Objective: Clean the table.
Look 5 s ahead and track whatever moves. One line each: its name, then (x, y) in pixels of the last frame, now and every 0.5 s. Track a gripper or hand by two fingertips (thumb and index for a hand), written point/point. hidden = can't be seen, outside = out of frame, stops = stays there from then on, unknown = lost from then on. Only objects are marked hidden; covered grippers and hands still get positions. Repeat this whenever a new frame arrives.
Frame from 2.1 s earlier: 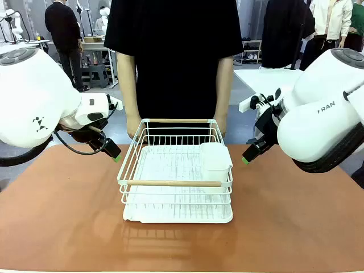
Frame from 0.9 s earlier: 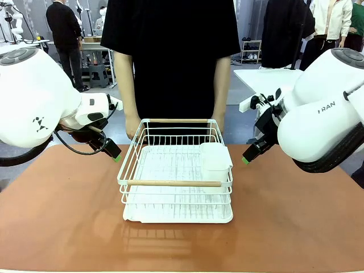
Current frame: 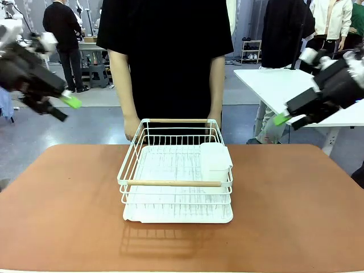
pink-handled lint roller: hidden (297, 105) (297, 105) (297, 105) (297, 105) (297, 105) (297, 105) (297, 105) (289, 96) (278, 84) (250, 94)
hand on the left: (136, 136)/(133, 141) (135, 136)/(131, 140) (138, 136)/(134, 141) (138, 136)/(135, 141) (139, 137)/(135, 142) (141, 140)/(137, 146) (178, 140)/(174, 145) (207, 132)/(204, 137) (198, 132)/(195, 137) (188, 133)/(184, 138) (152, 133)/(148, 139)
hand on the right: (208, 132)/(212, 137) (208, 133)/(212, 138) (210, 132)/(214, 137) (210, 132)/(214, 137) (212, 130)/(215, 136) (217, 123)/(221, 129) (272, 94)/(279, 94) (294, 100)/(303, 102) (284, 90)/(295, 96) (270, 77)/(281, 87) (253, 88)/(259, 97)
robot's left gripper: (86, 112)/(74, 121) outside outside outside stops
robot's right gripper: (290, 128)/(274, 123) (347, 134)/(345, 111) outside outside stops

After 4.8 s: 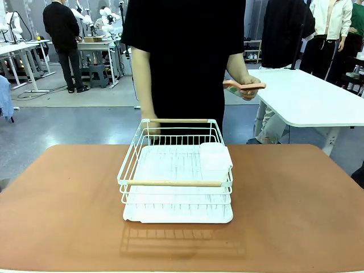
pink-handled lint roller: (242, 88) (263, 102) (278, 100) (276, 97) (271, 95) (270, 95) (273, 95) (276, 96) stops
hand on the left: (158, 135)/(154, 140) (143, 131)/(139, 136) (167, 135)/(163, 140) (163, 136)/(160, 141) (158, 136)/(155, 141) (153, 136)/(150, 141) (153, 136)/(150, 141) (155, 135)/(152, 140) stops
hand on the right: (243, 83)/(249, 93) (267, 96)/(275, 102) (282, 93)/(289, 101) (280, 90)/(287, 99) (276, 88)/(282, 97) (274, 87)/(280, 96) (277, 87)/(284, 96) (280, 89)/(287, 98) (281, 89)/(287, 97) (282, 89)/(287, 98) (278, 101)/(284, 110)
robot's right gripper: outside outside outside (359, 117)/(354, 84) (337, 100)/(327, 64) (327, 97)/(316, 61) (319, 109)/(305, 77) (312, 105)/(298, 76) (302, 101)/(293, 79) (295, 96)/(291, 84) (295, 93)/(292, 86)

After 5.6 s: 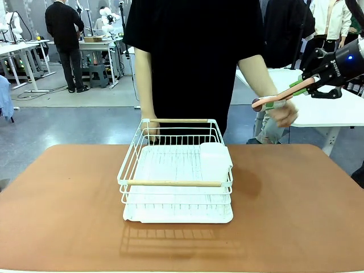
white wire dish rack: (176, 171) (176, 171) (176, 171) (176, 171) (176, 170) (176, 169) (176, 160) (177, 139) (178, 117) (179, 107) (181, 105)
pink-handled lint roller: (278, 98) (278, 98) (278, 98) (278, 98) (278, 98) (278, 98) (278, 98) (277, 99) (277, 99) (274, 106) (270, 116)
hand on the left: (158, 136)/(154, 142) (152, 134)/(148, 140) (146, 132)/(142, 139) (140, 130)/(136, 137) (139, 133)/(135, 141) (137, 137)/(133, 144) (138, 132)/(135, 139) (145, 115)/(140, 123) (152, 97)/(145, 106) (156, 89)/(149, 98) (157, 87)/(151, 96)
hand on the right: (274, 115)/(281, 125) (255, 120)/(261, 129) (236, 124)/(241, 133) (217, 129)/(221, 136) (219, 133)/(223, 140) (222, 137)/(225, 144) (222, 132)/(224, 139) (218, 114)/(221, 122) (215, 96)/(218, 105) (214, 88)/(217, 97) (215, 86)/(217, 95)
robot's right gripper: (295, 94)/(292, 88) (295, 94)/(292, 88) (295, 94)/(292, 88) (295, 94)/(292, 88) (295, 94)/(292, 88) (295, 94)/(292, 88) (295, 94)/(292, 88) (295, 94)/(292, 88) (295, 94)/(292, 88) (291, 102)/(286, 97) (277, 123)/(272, 119)

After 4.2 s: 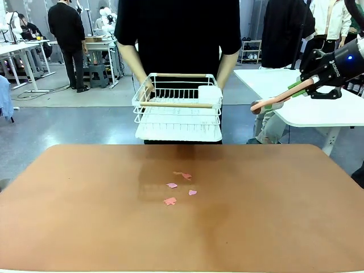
white wire dish rack: (178, 109) (180, 106) (181, 104) (183, 101) (177, 97) (174, 95) (178, 96) stops
pink-handled lint roller: (276, 100) (272, 110) (268, 120) (264, 131) (257, 152) (249, 165) (244, 165) (243, 165) (235, 165) (211, 166) (192, 166)
hand on the left: (155, 90)/(147, 99) (156, 88)/(149, 97) (158, 86)/(151, 95) (160, 84)/(154, 93) (153, 81)/(147, 89) (150, 80)/(144, 88) (155, 80)/(149, 88) stops
hand on the right: (213, 89)/(216, 98) (214, 87)/(217, 96) (215, 86)/(218, 94) (216, 84)/(218, 92) (208, 80)/(211, 88) (203, 78)/(206, 86) (209, 79)/(212, 87) (212, 80)/(214, 88) (212, 81)/(214, 88) (211, 80)/(213, 88) (209, 80)/(211, 88)
robot's right gripper: (293, 96)/(290, 90) (287, 108)/(282, 104) (276, 125)/(271, 121) (279, 121)/(274, 118) (269, 144)/(265, 140) (263, 156)/(259, 153) (257, 157)/(252, 154) (257, 157)/(253, 154) (246, 157)/(242, 155) (222, 158)/(219, 155) (203, 161)/(200, 158)

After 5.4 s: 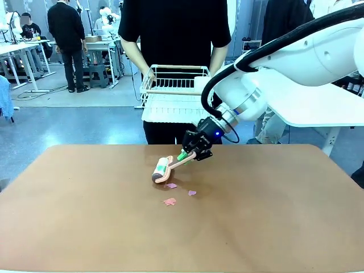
pink-handled lint roller: (168, 168) (167, 165) (175, 164) (222, 171) (251, 179) (254, 190) (231, 193) (204, 195) (176, 196) (157, 198) (164, 175)
large red paper scrap: (170, 201) (170, 201) (170, 201) (170, 201) (170, 201) (170, 201) (170, 201) (170, 201) (163, 196) (148, 196) (154, 175)
robot's right gripper: (183, 164)/(179, 161) (176, 163)/(173, 160) (186, 153)/(182, 150) (234, 151)/(231, 148) (273, 174)/(269, 170) (274, 183)/(270, 179) (249, 184)/(246, 180) (222, 187)/(218, 182) (193, 187)/(189, 183) (169, 189)/(164, 185) (175, 167)/(170, 163)

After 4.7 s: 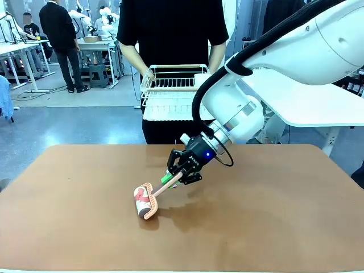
white wire dish rack: (177, 93) (174, 94) (176, 96) (182, 96) (187, 96) (187, 96) (185, 96) (182, 97) (180, 97) (182, 97) (185, 98)
pink-handled lint roller: (152, 198) (172, 159) (225, 165) (246, 180) (239, 183) (213, 184) (183, 185) (162, 181) (166, 163) (205, 142) (255, 137)
large red paper scrap: (142, 198) (162, 160) (214, 166) (235, 180) hidden hidden hidden (155, 185) hidden hidden hidden
pink paper scrap: hidden hidden hidden hidden (223, 175) hidden hidden hidden (155, 155) (166, 139) hidden
hand on the left: (154, 78)/(148, 86) (150, 80)/(144, 88) (151, 82)/(145, 90) (155, 82)/(150, 90) (161, 82)/(155, 89) (162, 82)/(156, 89) (161, 81)/(155, 89) (160, 81)/(154, 89) (159, 81)/(153, 89) (161, 81)/(154, 89) (164, 82)/(158, 89)
hand on the right: (208, 76)/(210, 84) (204, 77)/(206, 85) (205, 79)/(207, 87) (209, 79)/(212, 87) (215, 78)/(217, 86) (215, 78)/(218, 86) (215, 79)/(218, 87) (214, 80)/(217, 88) (213, 81)/(216, 89) (214, 81)/(216, 89) (217, 81)/(219, 89)
robot's right gripper: (168, 186)/(164, 182) (186, 150)/(182, 147) (239, 153)/(235, 149) (264, 171)/(260, 167) (256, 172)/(252, 168) (223, 174)/(219, 170) (188, 176)/(184, 172) (174, 176)/(170, 172) (177, 151)/(173, 147) (218, 133)/(214, 130) (277, 124)/(273, 120)

